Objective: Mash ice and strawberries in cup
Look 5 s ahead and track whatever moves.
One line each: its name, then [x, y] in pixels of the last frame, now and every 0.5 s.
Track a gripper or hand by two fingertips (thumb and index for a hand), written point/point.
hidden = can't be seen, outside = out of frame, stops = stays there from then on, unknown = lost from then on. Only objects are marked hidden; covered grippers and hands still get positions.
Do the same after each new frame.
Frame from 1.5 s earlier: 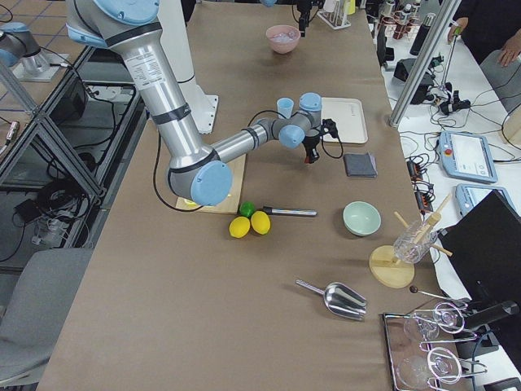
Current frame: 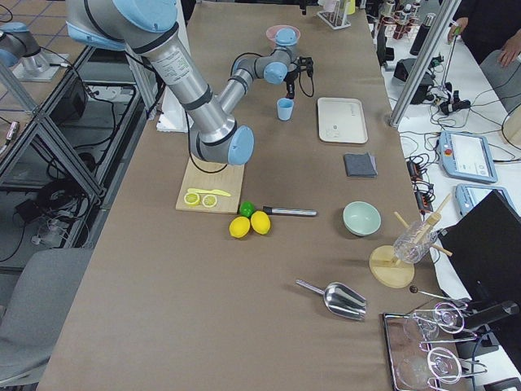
steel muddler with black tip: [290, 212] [290, 212] [290, 212] [290, 212] [290, 212] [290, 212] [290, 212] [294, 201] [298, 185] [300, 129] [299, 82]
robot's left gripper: [308, 8]/[304, 18] [309, 9]/[304, 18] [309, 7]/[305, 16] outside/[304, 6] outside/[300, 2] outside/[298, 0] stops
robot's right gripper: [291, 93]/[292, 99] [289, 96]/[289, 102] [291, 92]/[292, 106] [300, 115]/[301, 132] [298, 163]/[301, 181] [300, 192]/[302, 210] [303, 205]/[303, 218] [302, 209]/[302, 217] [312, 185]/[312, 191] [317, 115]/[320, 121] [309, 68]/[313, 73]

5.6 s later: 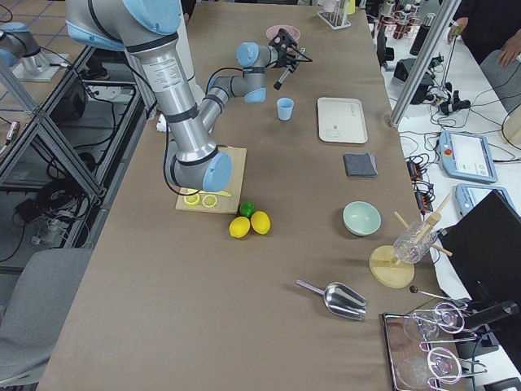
steel muddler with black tip: [286, 73] [293, 78] [299, 82] [297, 87] [295, 92] [295, 91] [296, 89] [297, 87] [299, 84] [301, 81] [301, 95]
robot's right gripper: [296, 58]/[299, 63] [304, 69]/[307, 73] [303, 72]/[307, 76] [301, 78]/[304, 82] [301, 83]/[304, 87] [304, 73]/[307, 78] [305, 74]/[308, 78] [302, 79]/[305, 84] [302, 80]/[305, 84] [306, 65]/[310, 69] [313, 82]/[316, 87]

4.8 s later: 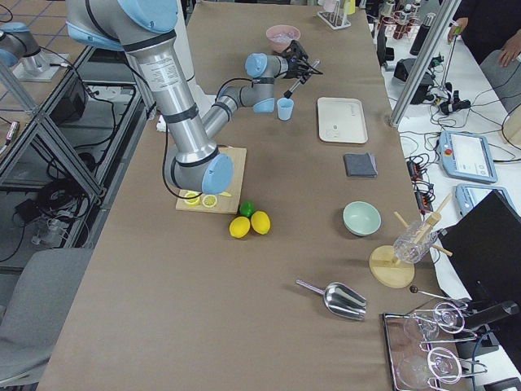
steel muddler with black tip: [302, 79] [300, 114] [299, 148] [298, 167] [298, 187] [298, 201] [298, 203] [297, 206] [297, 207] [297, 207] hidden
hand on the left: [457, 36]/[449, 42] [457, 36]/[449, 42] [457, 36]/[449, 41] [457, 36]/[449, 41] [457, 35]/[449, 41] [457, 35]/[449, 41] [457, 35]/[449, 41] [457, 35]/[449, 41] [457, 35]/[449, 41] [459, 33]/[450, 38] [463, 27]/[454, 30]
robot's right gripper: [309, 68]/[312, 73] [319, 102]/[321, 107] [311, 147]/[311, 152] [304, 181]/[305, 186] [309, 198]/[310, 203] [311, 202]/[311, 207] [310, 205]/[310, 210] [312, 199]/[312, 213] [326, 179]/[327, 199] [320, 202]/[323, 228] [296, 232]/[297, 261]

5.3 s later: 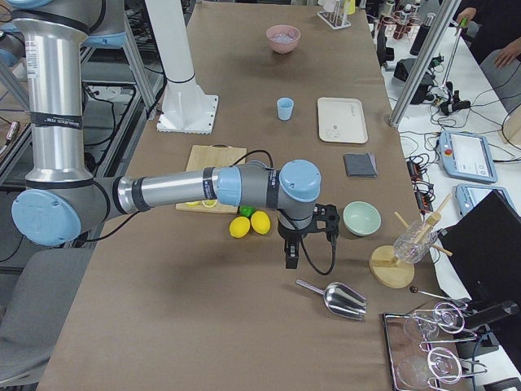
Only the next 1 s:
reacher tool with green handle: [452, 57] [460, 50] [469, 44]
robot's right gripper: [290, 234]/[290, 263] [288, 238]/[288, 268] [283, 242]/[283, 271]

